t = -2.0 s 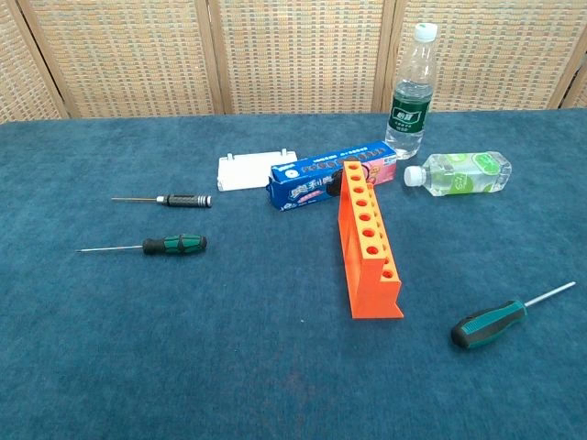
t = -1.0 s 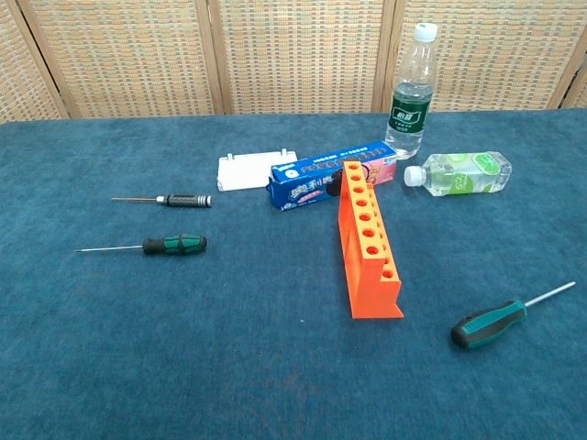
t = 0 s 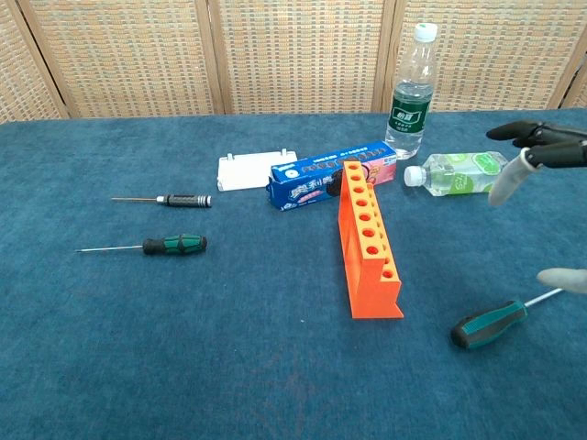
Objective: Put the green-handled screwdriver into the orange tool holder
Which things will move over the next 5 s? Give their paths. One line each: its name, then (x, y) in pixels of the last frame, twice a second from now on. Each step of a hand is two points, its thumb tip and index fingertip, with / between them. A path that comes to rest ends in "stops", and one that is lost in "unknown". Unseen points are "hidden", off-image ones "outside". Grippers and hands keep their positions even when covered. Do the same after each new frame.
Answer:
large teal-green and black screwdriver: (503, 318) (503, 318) (503, 318) (503, 318) (503, 319) (504, 319) (502, 300) (494, 225) (500, 148) (492, 109) (461, 71)
five-fingered robot hand: (539, 277)/(493, 202) (494, 316)/(458, 257) (478, 338)/(446, 287) (484, 346)/(454, 300) (488, 354)/(461, 312) (481, 353)/(464, 314) (476, 325)/(466, 289) (486, 234)/(482, 206) (501, 144)/(500, 117) (494, 89)/(494, 64) (474, 23)/(476, 2)

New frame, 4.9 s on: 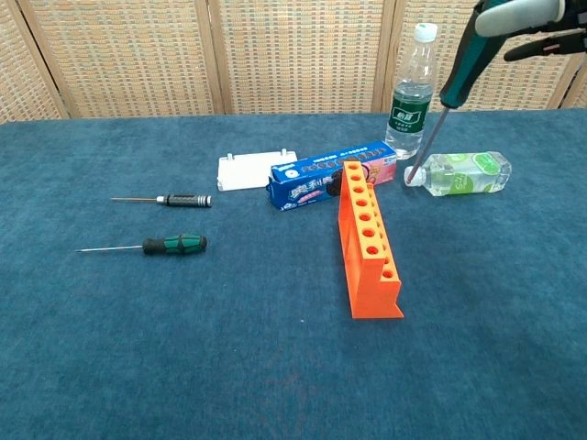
large teal-green and black screwdriver: (464, 73) (449, 60) (425, 71) (401, 76) (384, 81) (376, 83) (380, 84) (381, 91) (382, 86) (383, 82) (386, 82)
five-fingered robot hand: (478, 26)/(480, 3) (457, 12)/(460, 0) (427, 20)/(432, 1) (400, 26)/(406, 5) (383, 35)/(390, 14) (371, 40)/(379, 20) (374, 41)/(383, 21) (376, 51)/(385, 30) (377, 46)/(386, 26) (378, 43)/(387, 22) (380, 43)/(390, 22)

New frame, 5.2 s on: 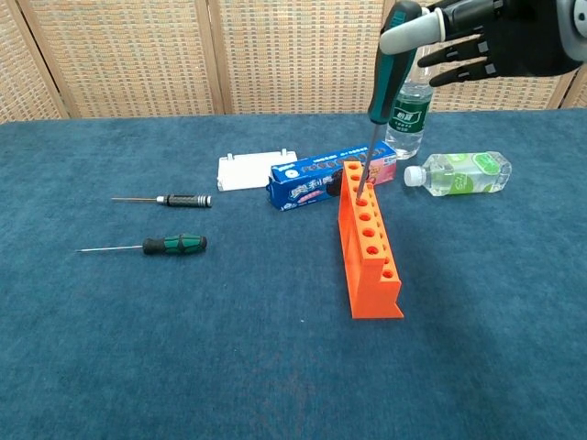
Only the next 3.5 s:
large teal-green and black screwdriver: (387, 82) (383, 104) (370, 145) (359, 179) (354, 190) (352, 196) stops
orange tool holder: (369, 244) (369, 244) (365, 254) (360, 263) stops
five-fingered robot hand: (382, 44)/(391, 23) (375, 67)/(383, 46) (361, 113)/(368, 92) (351, 150)/(358, 128) (352, 151)/(355, 130) (358, 137)/(354, 119) (409, 113)/(395, 92) outside

